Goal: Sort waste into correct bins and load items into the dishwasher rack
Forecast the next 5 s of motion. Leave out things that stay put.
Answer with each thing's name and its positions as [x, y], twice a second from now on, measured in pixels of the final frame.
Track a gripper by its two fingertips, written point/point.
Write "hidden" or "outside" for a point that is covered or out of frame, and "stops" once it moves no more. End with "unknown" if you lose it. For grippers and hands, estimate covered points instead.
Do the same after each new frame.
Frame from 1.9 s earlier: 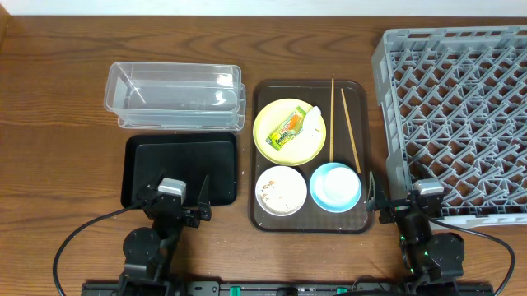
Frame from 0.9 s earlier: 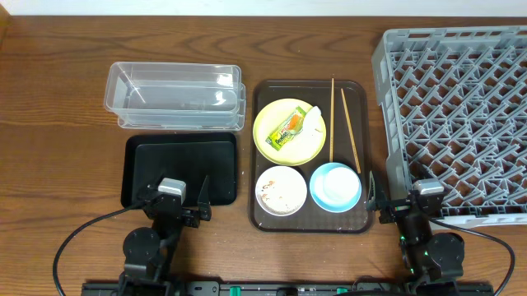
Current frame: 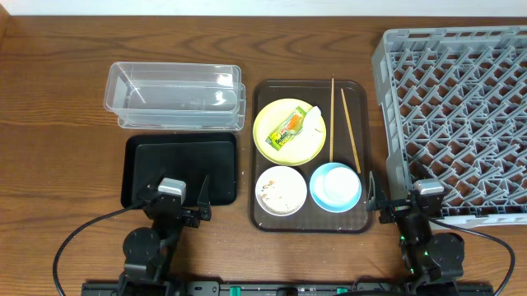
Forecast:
green and yellow snack wrapper: [287, 128] [287, 128] [287, 128] [287, 128] [287, 128] [287, 128] [287, 128] [287, 128] [283, 115] [268, 87] [211, 94]
crumpled white napkin: [311, 123] [311, 123] [311, 123] [311, 123] [311, 123] [311, 123] [311, 123] [311, 123] [305, 118] [290, 104] [296, 92]
robot's left gripper: [166, 170]/[208, 180] [166, 170]/[208, 180] [166, 170]/[208, 180] [168, 169]/[210, 180] [180, 152]/[223, 176] [200, 112]/[239, 120] [260, 120]/[292, 132] [276, 124]/[297, 134] [283, 139]/[284, 139] [258, 102]/[259, 102] [194, 84]/[224, 86]
robot's right gripper: [373, 172]/[416, 166] [373, 172]/[416, 166] [373, 172]/[416, 166] [372, 172]/[415, 166] [358, 182]/[392, 169] [360, 164]/[399, 159] [353, 154]/[391, 151] [353, 159]/[390, 157] [353, 160]/[390, 157] [353, 161]/[390, 158] [353, 165]/[390, 163]

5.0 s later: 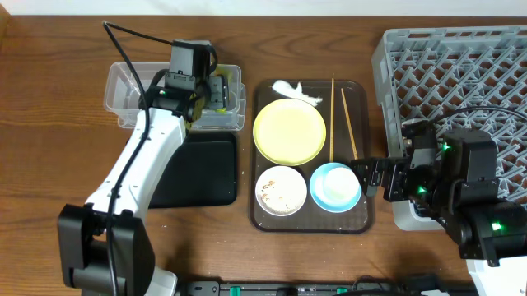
crumpled white napkin: [296, 92] [301, 93] [301, 93] [301, 93] [302, 93] [303, 93] [303, 93] [303, 93] [303, 93] [307, 92] [309, 92]
robot's left gripper: [194, 84]/[224, 86] [255, 76]/[284, 84] [271, 81]/[296, 83] [276, 85]/[299, 85] [276, 83]/[295, 83] [284, 86]/[285, 86] [286, 72]/[287, 72] [275, 68]/[300, 70] [274, 79]/[297, 87] [280, 85]/[290, 89] [286, 81]/[286, 81]
robot's right gripper: [353, 165]/[390, 163] [353, 166]/[390, 164] [353, 168]/[390, 166] [353, 171]/[390, 170] [353, 174]/[391, 174] [353, 175]/[391, 174] [353, 175]/[391, 175] [353, 176]/[391, 175] stops

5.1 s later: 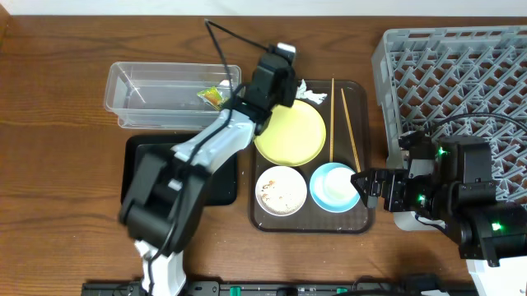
crumpled white napkin: [309, 92] [309, 92] [309, 92] [309, 92] [306, 90] [302, 83] [236, 76] [217, 84] [199, 93] stops
robot's left gripper: [286, 72]/[287, 72] [270, 71]/[293, 70] [275, 85]/[296, 79] [279, 88]/[291, 85] [286, 86]/[287, 86] [280, 76]/[281, 76] [207, 72]/[209, 71] [192, 88]/[227, 83] [271, 180]/[298, 194] [296, 208]/[313, 220] [300, 212]/[300, 213]

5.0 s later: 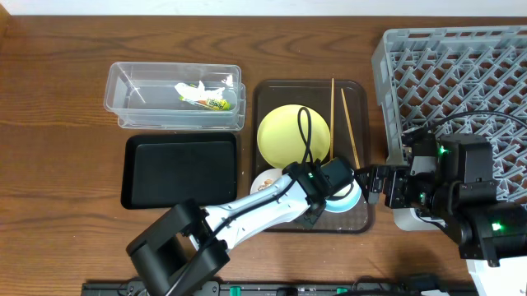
white bowl: [276, 193] [240, 174] [190, 165] [206, 169] [212, 170] [212, 170] [212, 170] [201, 182] [207, 173] [213, 165] [216, 157]
leftover rice: [276, 194] hidden [189, 170] [202, 174] [207, 175] [207, 175] hidden hidden hidden hidden [204, 178]
robot's left gripper: [300, 212]/[300, 213] [271, 186]/[272, 186] [209, 155]/[212, 155] [207, 158]/[215, 156] [203, 161]/[213, 159] [216, 174]/[229, 176] [223, 182]/[235, 185] [225, 188]/[228, 189] [232, 166]/[233, 166] [211, 151]/[211, 151] [212, 149]/[212, 149]

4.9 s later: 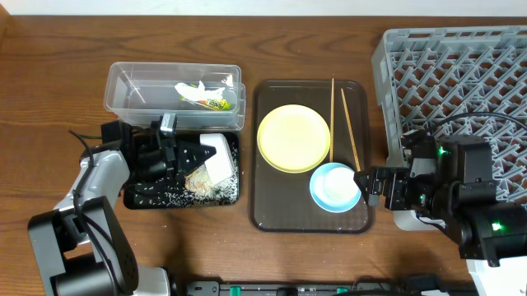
white bowl: [217, 158] [210, 156] [215, 160] [239, 175] [265, 192] [278, 199] stops
white cup: [339, 185] [339, 185] [339, 185] [339, 185] [339, 185] [339, 185] [339, 185] [331, 173] [318, 153] [305, 153] [308, 154]
robot's left gripper: [213, 150]/[213, 150] [203, 148]/[203, 148] [207, 151]/[207, 151] [223, 155]/[223, 155] [288, 205]/[290, 206] [292, 192]/[308, 198] [318, 169]/[337, 176] [326, 183]/[327, 184] [304, 148]/[305, 148] [289, 145]/[289, 145] [289, 149]/[289, 149]
robot's right gripper: [356, 177]/[395, 178] [356, 178]/[395, 178] [356, 177]/[395, 178] [356, 176]/[395, 176] [356, 174]/[395, 175] [356, 174]/[395, 174] [356, 172]/[395, 172] [356, 173]/[395, 173] [355, 169]/[391, 167] [331, 165]/[355, 136] [303, 174]/[314, 151]

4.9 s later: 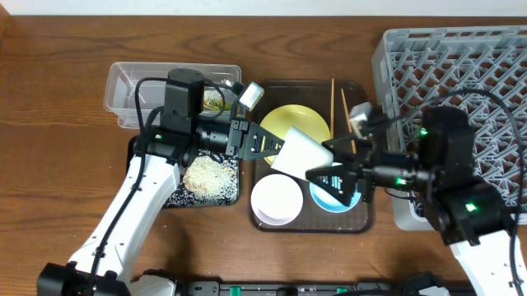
white cup: [301, 155] [336, 153] [403, 168] [433, 191] [429, 198] [429, 197] hidden hidden hidden hidden hidden
robot's left gripper: [289, 149]/[289, 149] [288, 148]/[288, 150] [288, 148]/[288, 150] [288, 148]/[288, 150] [288, 148]/[288, 150] [280, 143]/[287, 144] [192, 161]/[226, 163] [178, 158]/[218, 158] [168, 157]/[211, 157] [169, 150]/[214, 164] [184, 167]/[223, 181]
robot's right gripper: [306, 176]/[320, 149] [307, 172]/[316, 155] [404, 188]/[427, 196] [427, 194]/[450, 208] [417, 192]/[453, 211] [413, 155]/[458, 166] [412, 176]/[461, 180] stops

